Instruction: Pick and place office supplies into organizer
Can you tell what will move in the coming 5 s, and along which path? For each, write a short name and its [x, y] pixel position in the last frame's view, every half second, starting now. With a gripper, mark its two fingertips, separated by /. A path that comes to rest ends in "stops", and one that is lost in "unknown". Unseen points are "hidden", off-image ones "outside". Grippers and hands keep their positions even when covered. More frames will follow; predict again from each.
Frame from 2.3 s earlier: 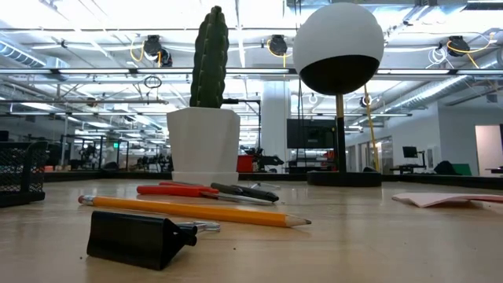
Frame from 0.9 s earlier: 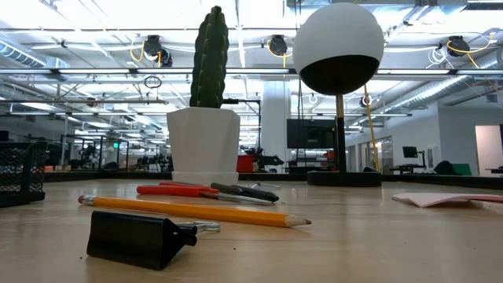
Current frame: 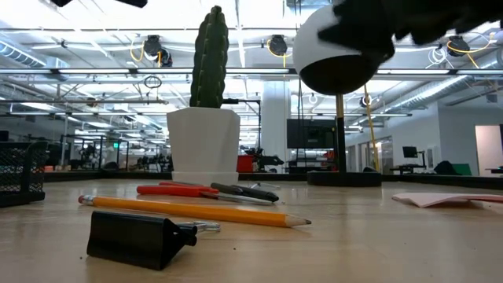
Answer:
pink sticky note: [451, 200] [451, 200] [451, 200] [451, 200] [431, 198] [415, 195] [412, 194] [412, 195] [412, 195] [407, 195] [401, 194]
robot's left gripper: [157, 15]/outside outside [188, 8]/outside [196, 15]/outside [197, 13]/outside [199, 19]/[209, 1] [230, 50]/[242, 36] [267, 61]/[281, 46] [295, 132]/[308, 121] [304, 140]/[316, 129] [301, 146]/[312, 136]
robot's right gripper: [336, 15]/[322, 36] [397, 136]/[377, 139] outside/[474, 170] [501, 190]/[466, 181] [470, 224]/[461, 217] [441, 178]/[441, 178] [424, 148]/[424, 148] [439, 138]/[434, 139] [450, 154]/[444, 156] [459, 190]/[467, 193] [431, 181]/[445, 195]

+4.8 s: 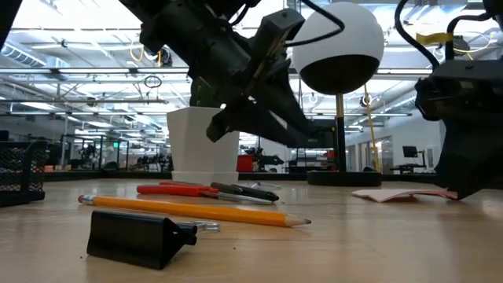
pink sticky note: [404, 194] [396, 194] [391, 194] [384, 193] [353, 190] [331, 194] [327, 194] [327, 194] [327, 194] [327, 194] [312, 191]
small black stapler: [245, 192] [245, 192] [246, 192] [250, 191] [259, 191] [267, 191] stops
robot's left gripper: [302, 143]/[314, 133] [303, 164]/[315, 155] [309, 189]/[323, 176] [323, 202]/[337, 188] [331, 199]/[345, 184] [332, 199]/[346, 183] [329, 172]/[342, 152] [312, 115]/[322, 96] [324, 83]/[334, 57] [341, 46]/[350, 14] outside
robot's right gripper: [443, 182]/[455, 193] [418, 177]/[432, 194] [413, 172]/[425, 189] [404, 165]/[415, 183] [374, 157]/[383, 176] [355, 153]/[355, 154] [373, 148]/[373, 150] [347, 139]/[347, 140] [368, 131]/[351, 123] [380, 203]/[354, 173] [367, 218]/[344, 192]

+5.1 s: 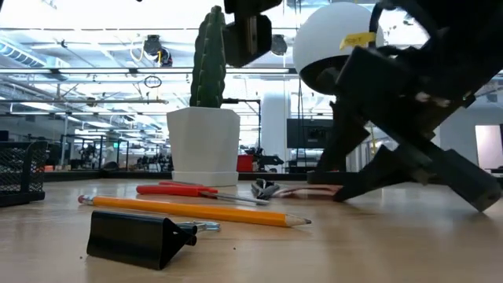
pink sticky note: [308, 190] [332, 186] [355, 147] [368, 101] [369, 64] [362, 61] [363, 53] [364, 46] [365, 38] [256, 38] [146, 14]
robot's left gripper: outside outside [350, 15]/outside [322, 87]/[335, 61] [327, 81]/[338, 59] [319, 94]/[331, 72] [336, 65]/[345, 41] [340, 58]/[348, 37] [341, 43]/[341, 43] [273, 49]/[273, 49] [165, 17]/[165, 17]
robot's right gripper: [366, 216]/[349, 197] [363, 174]/[363, 174] [384, 109]/[384, 109] [408, 71]/[408, 71] [416, 34]/[416, 34] [405, 29]/[405, 29] [405, 29]/[405, 29] [403, 22]/[403, 22] [413, 39]/[408, 33] [420, 35]/[408, 25] [419, 36]/[409, 28]

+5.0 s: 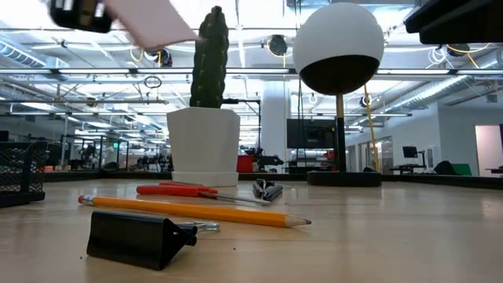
pink sticky note: [146, 14] [86, 53] [26, 93] [1, 111] [0, 115] hidden hidden hidden hidden hidden hidden
robot's left gripper: [165, 17]/[165, 17] [97, 38]/[97, 38] [11, 95]/[11, 95] outside [7, 119]/[7, 118] outside [13, 123]/[21, 113] [104, 66]/[105, 54] outside outside outside
robot's right gripper: [419, 36]/[409, 28] [410, 60]/[402, 51] [405, 63]/[397, 54] [404, 58]/[396, 49] [405, 58]/[397, 49] [405, 57]/[397, 49] [405, 57]/[397, 49] [388, 52]/[378, 48] [327, 84]/[317, 98] [305, 166]/[296, 172] [274, 191]/[279, 187]

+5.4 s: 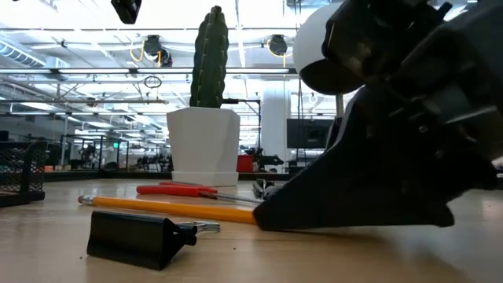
yellow pencil: [195, 211] [195, 211] [177, 210] [225, 197] [243, 203] [244, 205] [244, 205] [244, 205] [237, 205] [259, 207] [251, 168]
robot's right gripper: [277, 221]/[281, 213] [267, 248]/[273, 236] [284, 268]/[284, 266] [285, 177]/[285, 176] [291, 184]/[291, 184] [297, 179]/[297, 173] [316, 234]/[317, 227] [330, 248]/[329, 245] [319, 243]/[318, 242] [318, 203]/[318, 202] [311, 188]/[311, 188]

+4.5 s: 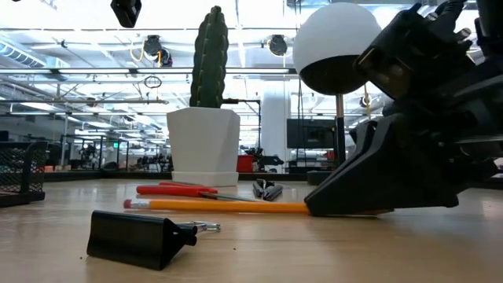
yellow pencil: [259, 207] [251, 168] [245, 87] [252, 44] [235, 25] [223, 16] [216, 16] [217, 12] [218, 8] hidden hidden
robot's left gripper: outside outside outside [175, 8]/outside [173, 22]/outside [173, 22]/outside [174, 23]/outside [173, 12]/outside [171, 6]/[170, 0] outside outside
robot's right gripper: [318, 203]/[318, 202] [311, 188]/[311, 188] [298, 84]/[297, 84] [289, 45]/[289, 46] [272, 28]/[272, 28] [259, 21]/[259, 22] [252, 22]/[252, 23] [250, 20]/[250, 20] [249, 17]/[251, 19] outside outside

